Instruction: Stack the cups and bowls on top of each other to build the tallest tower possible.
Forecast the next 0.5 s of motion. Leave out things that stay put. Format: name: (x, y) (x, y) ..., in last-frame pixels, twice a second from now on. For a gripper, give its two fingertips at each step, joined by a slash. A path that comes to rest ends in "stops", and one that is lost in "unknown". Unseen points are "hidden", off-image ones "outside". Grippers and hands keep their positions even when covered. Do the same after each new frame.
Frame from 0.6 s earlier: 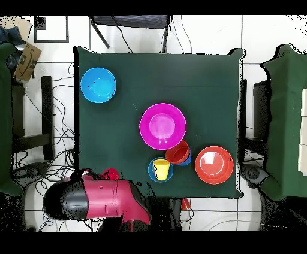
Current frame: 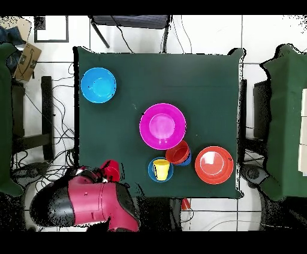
red plastic cup: (110, 172) (114, 167)
gripper: (102, 169)/(102, 169) (106, 163)/(106, 163)

